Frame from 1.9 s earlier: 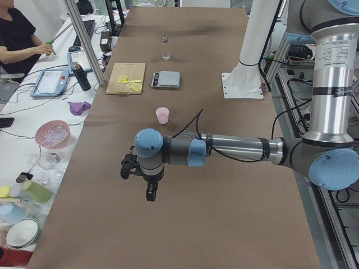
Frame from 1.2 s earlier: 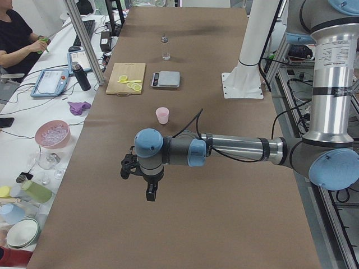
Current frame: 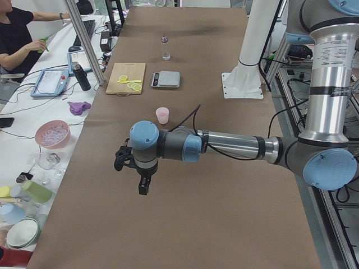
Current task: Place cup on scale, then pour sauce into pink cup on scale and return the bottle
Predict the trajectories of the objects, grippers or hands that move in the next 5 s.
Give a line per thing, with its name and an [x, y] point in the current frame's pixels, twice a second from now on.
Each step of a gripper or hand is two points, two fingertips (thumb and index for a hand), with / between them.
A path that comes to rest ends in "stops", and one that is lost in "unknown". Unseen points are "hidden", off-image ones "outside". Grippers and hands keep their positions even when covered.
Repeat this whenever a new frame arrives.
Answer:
pink cup: [163, 115] [163, 115] [163, 115] [163, 115] [163, 115] [163, 115] [163, 115] [163, 116] [163, 116] [163, 116] [160, 107]
hand on the left: [44, 41]/[46, 45] [36, 37]/[38, 42] [30, 35]/[34, 40] outside outside outside outside outside outside outside outside
hand on the right: [74, 17]/[79, 17] [53, 34]/[58, 34] [41, 45]/[44, 46] stops
robot's left gripper: [145, 190]/[150, 170] [144, 190]/[150, 170] [144, 190]/[150, 170] [145, 190]/[150, 170] [144, 185]/[148, 165] [147, 163]/[149, 144] [156, 128]/[155, 113] [159, 123]/[158, 110] [161, 123]/[160, 111] [162, 122]/[162, 114] [164, 116]/[164, 116]

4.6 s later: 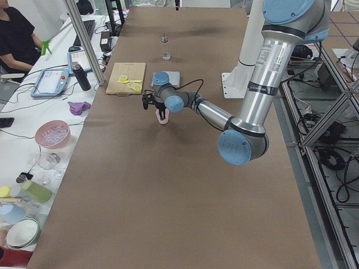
pink cup: [163, 116] [159, 103] [157, 91] [160, 84] [162, 77] [165, 70] stops
robot's left gripper: [163, 121]/[162, 115] [163, 114]/[163, 114] [158, 91]/[158, 90] [165, 71]/[165, 71] [166, 68]/[166, 68] [168, 72]/[168, 72] [169, 74]/[168, 74] [171, 74]/[167, 68] [174, 75]/[169, 65] [174, 76]/[169, 66] [171, 79]/[167, 70]
robot's right gripper: [179, 10]/[179, 7] [179, 10]/[179, 7] [179, 10]/[179, 7] [179, 10]/[179, 7] [179, 10]/[179, 7] [179, 10]/[178, 7] [179, 10]/[178, 7] [178, 10]/[178, 7] [176, 7]/[174, 4] [177, 6]/[173, 2] [174, 8]/[170, 4]

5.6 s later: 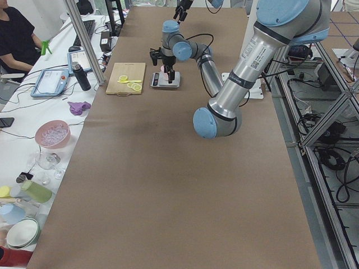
robot's left gripper: [170, 83]/[166, 74] [170, 84]/[166, 74] [169, 85]/[165, 75] [169, 85]/[165, 75] [169, 85]/[165, 76] [169, 85]/[165, 76] [168, 86]/[164, 76] [168, 86]/[164, 76] [168, 86]/[164, 76] [168, 86]/[164, 76] [162, 86]/[160, 76]
robot's right gripper: [177, 23]/[175, 18] [182, 35]/[179, 29] [181, 43]/[178, 36] [177, 47]/[175, 41] [174, 50]/[171, 43] [170, 50]/[168, 42] [167, 50]/[165, 43] [166, 51]/[165, 44] [165, 52]/[164, 47] [160, 47]/[158, 41] [155, 40]/[153, 33]

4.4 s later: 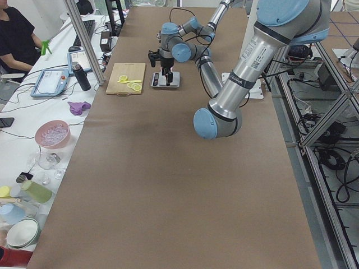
robot's left gripper: [168, 86]/[164, 76] [165, 86]/[162, 76] [154, 96]/[154, 86] [147, 117]/[149, 106] [146, 124]/[147, 113] [146, 126]/[147, 115] stops
robot's right gripper: [163, 49]/[161, 43] [156, 42]/[154, 35] [155, 41]/[153, 33] [161, 48]/[159, 39] [164, 48]/[162, 39] [162, 46]/[160, 38] [160, 50]/[157, 43] stops

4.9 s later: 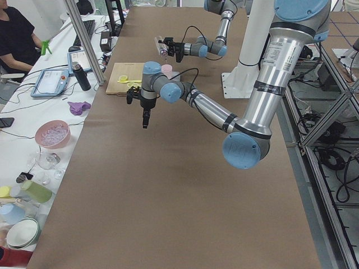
clear glass sauce bottle: [162, 47] [160, 46] [158, 44] [156, 43] [156, 41] [156, 39] [157, 39] [157, 41] stops
robot's right gripper: [160, 48]/[159, 41] [160, 51]/[159, 43] [159, 52]/[158, 43] [155, 48]/[154, 41] [157, 44]/[156, 37] [156, 42]/[156, 37] [157, 45]/[157, 40] [157, 45]/[158, 40] [159, 45]/[159, 39] [168, 43]/[168, 37] [171, 30]/[171, 25]

